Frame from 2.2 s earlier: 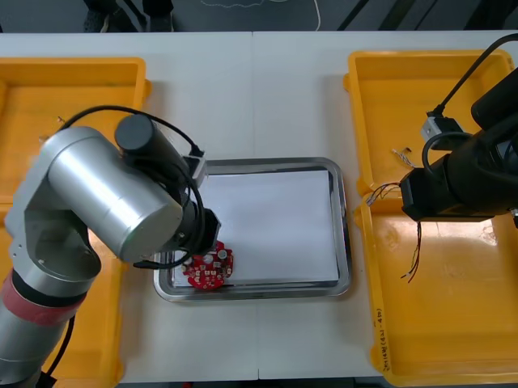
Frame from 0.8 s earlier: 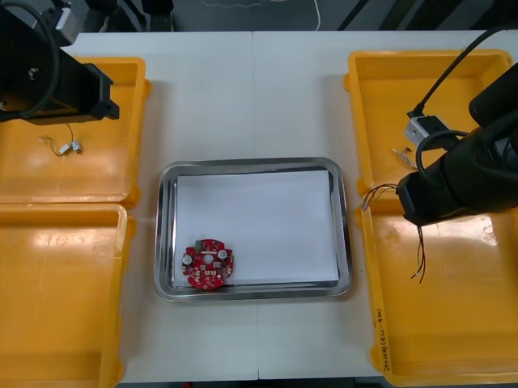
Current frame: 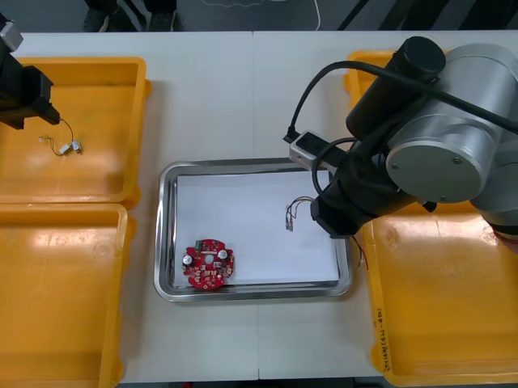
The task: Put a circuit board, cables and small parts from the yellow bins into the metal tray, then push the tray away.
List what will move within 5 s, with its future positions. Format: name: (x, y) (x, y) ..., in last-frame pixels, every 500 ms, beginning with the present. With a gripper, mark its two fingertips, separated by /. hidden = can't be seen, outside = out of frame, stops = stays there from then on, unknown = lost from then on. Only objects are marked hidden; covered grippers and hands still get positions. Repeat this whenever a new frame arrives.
red, black and yellow cable: (330, 224) (299, 228) (289, 247) (289, 253) (289, 260) stops
left gripper: (19, 128)/(57, 123) (17, 132)/(53, 128) (38, 133)/(60, 134) (40, 145)/(61, 145) (43, 158)/(61, 157) (49, 156)/(67, 154) (50, 157)/(67, 154) (51, 161)/(67, 157) (54, 161)/(68, 157) (58, 158)/(67, 154) (58, 156)/(65, 152)
right gripper: (328, 221)/(331, 224) (295, 226)/(299, 228) (282, 244)/(286, 247) (280, 250)/(284, 253) (278, 256)/(282, 259) (271, 253)/(291, 260) (281, 231)/(303, 241) (314, 192)/(335, 201) (357, 164)/(380, 169) (397, 156)/(423, 156) (429, 151)/(456, 148)

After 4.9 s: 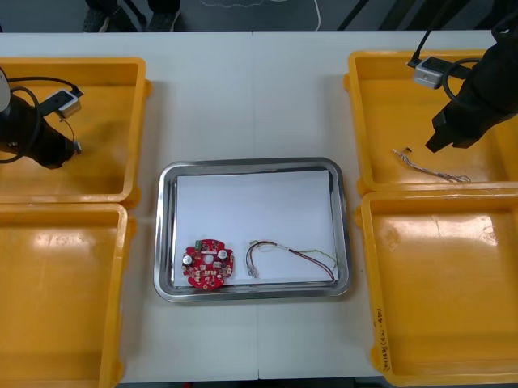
grey twisted cable: (430, 168) (430, 168) (430, 168) (430, 168) (430, 168) (429, 167) (429, 164) (428, 161) (423, 154) (419, 157) (419, 158)
small silver part with wire: hidden hidden hidden (28, 147) (62, 144) (97, 149) (133, 167) (169, 185) (189, 199) hidden hidden
left gripper: (61, 156)/(67, 152) (49, 155)/(56, 151) (38, 153)/(45, 150) (36, 151)/(43, 149) (67, 148)/(75, 146) (101, 152)/(109, 150) (138, 168)/(146, 166) (175, 183)/(183, 181) (194, 199)/(202, 198) (195, 212)/(203, 210) (192, 218)/(203, 216)
right gripper: (430, 150)/(457, 146) (426, 155)/(452, 156) (422, 160)/(446, 165) (419, 165)/(440, 173) (417, 169)/(436, 178) (416, 170)/(432, 179) (418, 167)/(430, 174) (419, 164)/(427, 170) (415, 157)/(421, 162) (406, 159)/(417, 166) (404, 164)/(422, 171)

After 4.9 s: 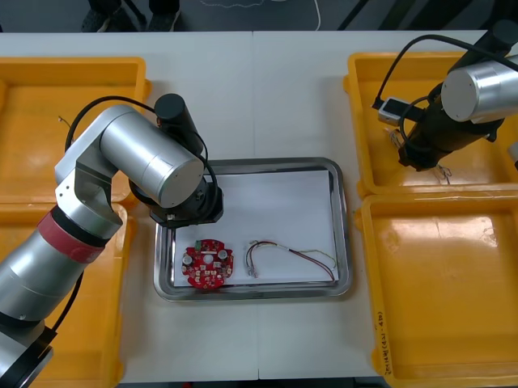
grey twisted cable: (419, 158) (419, 158) (418, 158) (418, 158) (418, 158) (419, 157) (408, 141) (388, 134) (353, 149) (313, 167) (293, 185)
left gripper: (193, 217)/(202, 216) (189, 219)/(207, 215) (180, 205)/(204, 199) (170, 180)/(196, 173) (124, 145)/(157, 138) (86, 130)/(120, 119) (72, 128)/(104, 114) (72, 126)/(100, 112) (54, 124)/(83, 115) (58, 133)/(87, 124) (64, 141)/(91, 131)
right gripper: (402, 162)/(420, 170) (409, 168)/(428, 177) (412, 169)/(430, 179) (413, 168)/(429, 178) (419, 168)/(426, 173) (422, 162)/(427, 166) (413, 141)/(418, 145) (393, 133)/(398, 136) (361, 149)/(366, 152) (323, 167)/(328, 170) (301, 186)/(306, 187)

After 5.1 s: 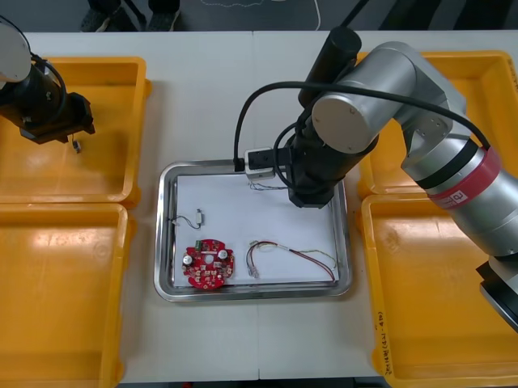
grey twisted cable: (289, 188) (280, 203) (275, 210) stops
left gripper: (66, 142)/(92, 133) (68, 152)/(93, 142) (72, 153)/(88, 147) (77, 153)/(86, 149) (67, 140)/(75, 136) (61, 128)/(69, 124) (71, 114)/(80, 110) (118, 134)/(126, 129) (171, 163)/(179, 160) (193, 184)/(201, 182) (207, 203)/(215, 201)
right gripper: (297, 189)/(302, 191) (286, 202)/(291, 203) (281, 209)/(286, 210) (278, 209)/(288, 212) (275, 209)/(293, 215) (291, 205)/(314, 213) (313, 192)/(339, 198) (361, 184)/(392, 190) (411, 188)/(443, 197) (429, 204)/(460, 214) (439, 221)/(468, 232)

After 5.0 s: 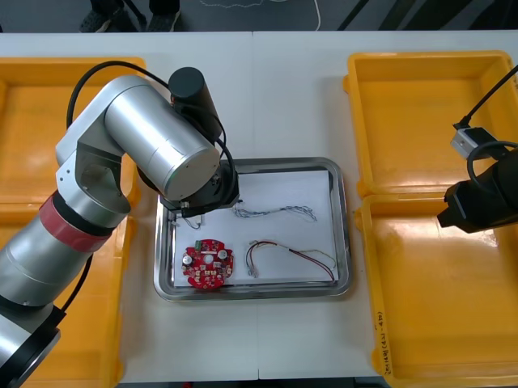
left gripper: (207, 203)/(215, 201) (208, 208)/(216, 206) (205, 212)/(216, 209) (203, 214)/(221, 209) (200, 213)/(223, 206) (182, 189)/(206, 182) (125, 169)/(155, 161) (68, 148)/(103, 139) (36, 158)/(68, 153) (12, 179)/(39, 177) (0, 207)/(16, 202)
right gripper: (439, 221)/(468, 232) (447, 234)/(469, 243) (447, 239)/(468, 247) (447, 241)/(468, 250) (448, 239)/(469, 248) (449, 238)/(470, 247) (447, 239)/(468, 248) (445, 239)/(467, 248) (435, 242)/(458, 254) (417, 250)/(440, 264) (371, 266)/(392, 283)

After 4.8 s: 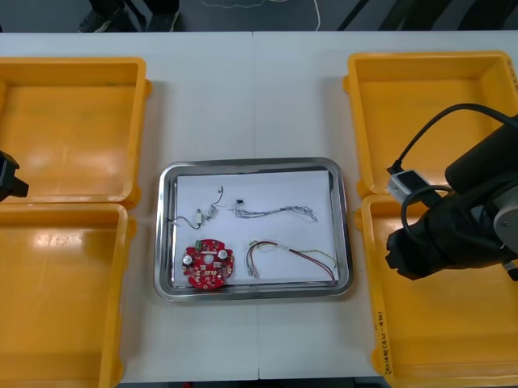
metal tray lined with white paper: (253, 230) (253, 230) (253, 230) (253, 230) (253, 230) (252, 229) (252, 229) (251, 228) (251, 217) (253, 189) (252, 161)
red circuit board: (208, 264) (208, 264) (208, 264) (208, 264) (208, 264) (208, 264) (208, 264) (207, 264) (207, 251) (211, 224) (212, 195)
grey twisted cable: (275, 211) (275, 211) (275, 211) (275, 211) (275, 211) (275, 211) (274, 210) (273, 209) (271, 197) (272, 172) (273, 146)
small silver part with wire: (189, 219) (189, 219) (189, 219) (189, 219) (189, 219) (188, 219) (188, 219) (187, 219) (186, 209) (189, 184) (191, 157)
small silver part with wire: (214, 205) (214, 205) (214, 205) (214, 205) (214, 205) (213, 205) (213, 205) (212, 205) (211, 194) (213, 168) (215, 141)
left gripper: (0, 199)/(25, 195) (0, 219)/(2, 213) outside outside outside outside outside outside outside outside outside
right gripper: (388, 262)/(411, 278) (344, 272)/(363, 290) (308, 285)/(326, 297) (276, 296)/(289, 301) (258, 300)/(267, 302) (252, 299)/(260, 302) (251, 298)/(259, 300) (249, 297)/(257, 298) (247, 285)/(255, 286) (243, 254)/(251, 255) (233, 221)/(241, 222)

